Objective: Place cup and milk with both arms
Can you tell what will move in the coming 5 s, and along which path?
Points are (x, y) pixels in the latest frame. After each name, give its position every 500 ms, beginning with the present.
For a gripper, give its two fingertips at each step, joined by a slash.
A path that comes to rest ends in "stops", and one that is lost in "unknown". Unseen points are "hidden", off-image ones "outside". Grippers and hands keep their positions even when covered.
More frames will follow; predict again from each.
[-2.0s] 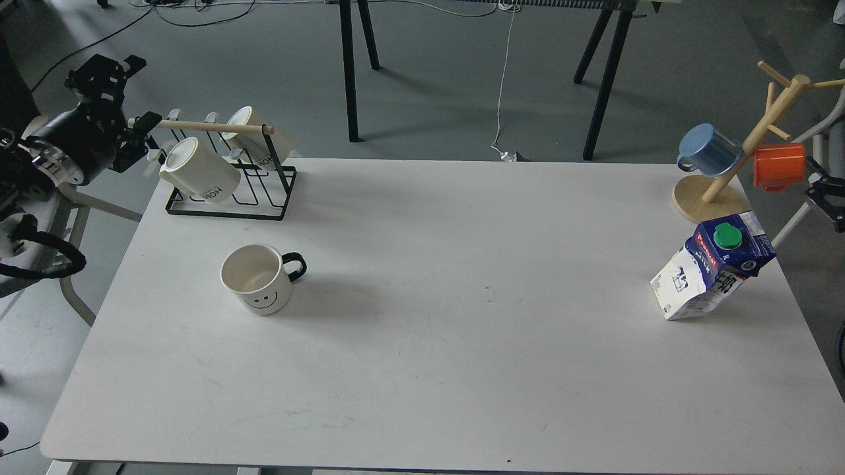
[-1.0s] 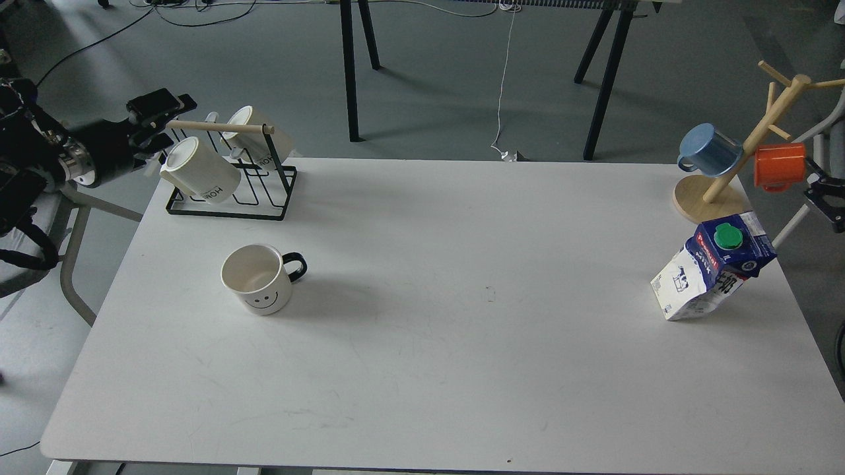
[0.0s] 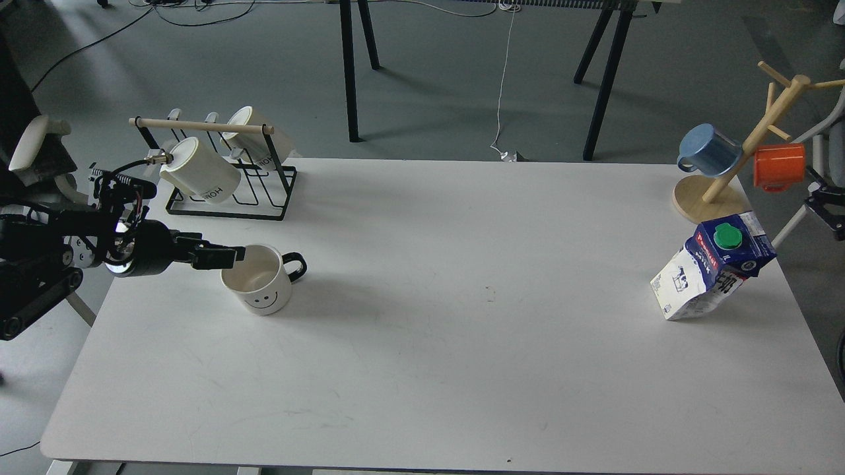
white smiley mug with black handle: (261, 280) (261, 280) (261, 280) (264, 272) (312, 223) (439, 239) (452, 277) (441, 290) stops
robot's left gripper: (240, 253)/(199, 241) (252, 269)/(213, 258) (254, 266)/(231, 259) (241, 261)/(241, 260) (288, 203)/(287, 203) (426, 237)/(425, 236) (435, 265)/(431, 262) (427, 272)/(418, 265) (430, 235)/(402, 228) (295, 63)/(296, 103) (167, 31)/(191, 80)
robot's right gripper: outside/(809, 170) outside/(809, 172) outside/(808, 177) outside/(809, 179) outside/(814, 181) outside/(832, 184) outside/(831, 187) outside/(833, 193) outside outside (841, 312)/(779, 325)

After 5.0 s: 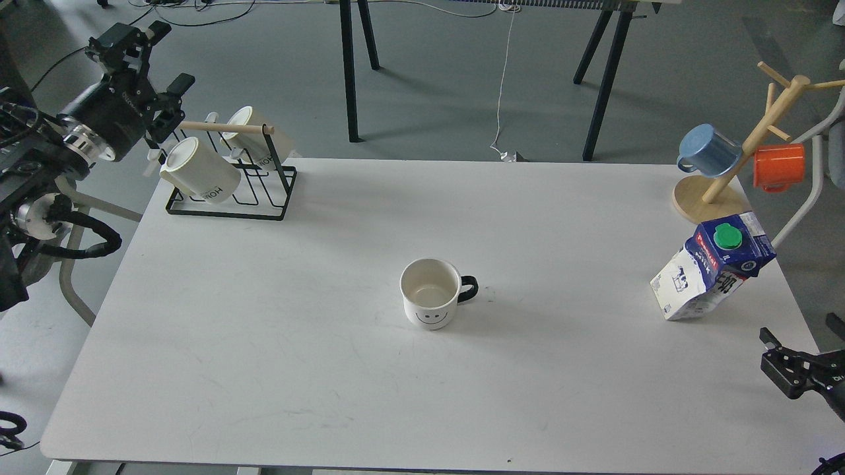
blue and white milk carton: (710, 267) (710, 267) (710, 267) (707, 266) (682, 247) (615, 227) (536, 250) (524, 262) (533, 268) stops
robot's left gripper: (172, 35)/(194, 83) (189, 54)/(206, 101) (193, 73)/(208, 118) (199, 84)/(211, 129) (204, 94)/(215, 138) (199, 99)/(210, 143) (198, 100)/(209, 144) (194, 100)/(206, 144) (201, 103)/(212, 147) (197, 109)/(208, 153) (193, 133)/(203, 175)
robot's right gripper: (826, 319)/(766, 332) (747, 316)/(694, 332) (720, 291)/(669, 307) (725, 260)/(676, 275) (701, 252)/(683, 257) (577, 208)/(562, 217) (527, 248)/(513, 259) (531, 256)/(511, 274) (548, 262)/(508, 296) (612, 304)/(570, 339) outside/(784, 232)

